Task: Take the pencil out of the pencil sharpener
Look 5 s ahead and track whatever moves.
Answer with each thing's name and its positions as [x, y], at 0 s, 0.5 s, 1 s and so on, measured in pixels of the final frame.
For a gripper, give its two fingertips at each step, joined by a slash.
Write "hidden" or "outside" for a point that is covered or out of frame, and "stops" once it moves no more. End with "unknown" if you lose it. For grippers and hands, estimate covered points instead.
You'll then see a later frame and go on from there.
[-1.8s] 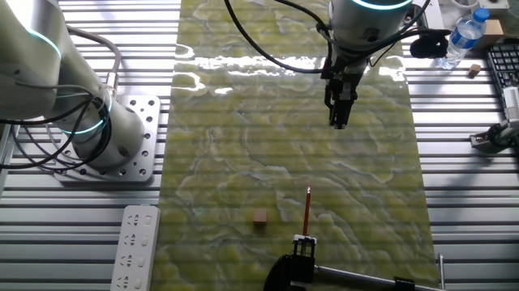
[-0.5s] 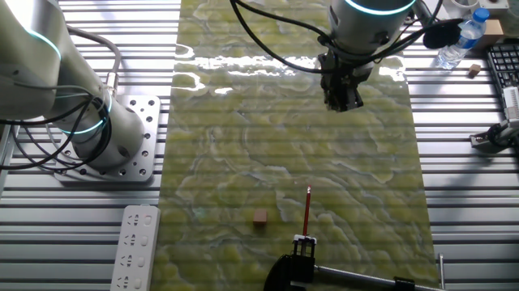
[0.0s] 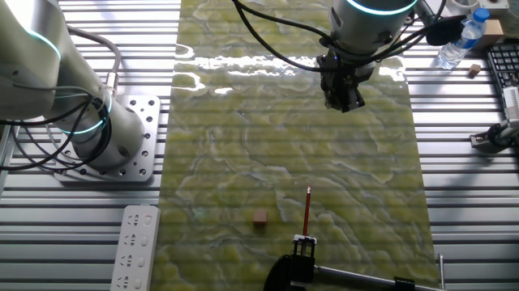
gripper: [330, 105]/[330, 105] [331, 107]/[331, 107] [336, 127]/[336, 127] [334, 156]/[334, 156] [328, 173]/[328, 173] [329, 174]/[329, 174] [329, 173]/[329, 173] [329, 174]/[329, 174] [321, 177]/[333, 181] [305, 189]/[324, 194] [301, 197]/[320, 202]

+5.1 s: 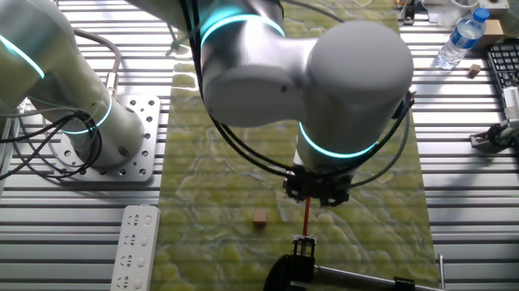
red pencil: [306, 221] [306, 221] [306, 221] [306, 221] [305, 222] [305, 222] [305, 217] [306, 209] [307, 205] [307, 202] [308, 200]
gripper: [301, 200]/[320, 204] [299, 205]/[317, 209] [298, 207]/[316, 211] [302, 208]/[311, 210] [301, 208]/[310, 210] [304, 207]/[308, 207] [305, 201]/[308, 202] [308, 191]/[310, 191] [310, 179]/[313, 180] [314, 172]/[316, 173] [311, 169]/[326, 174]

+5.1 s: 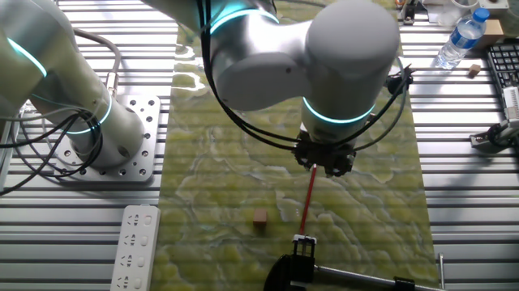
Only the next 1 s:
gripper: [311, 169]/[326, 174] [319, 164]/[322, 166] [322, 159]/[322, 159]

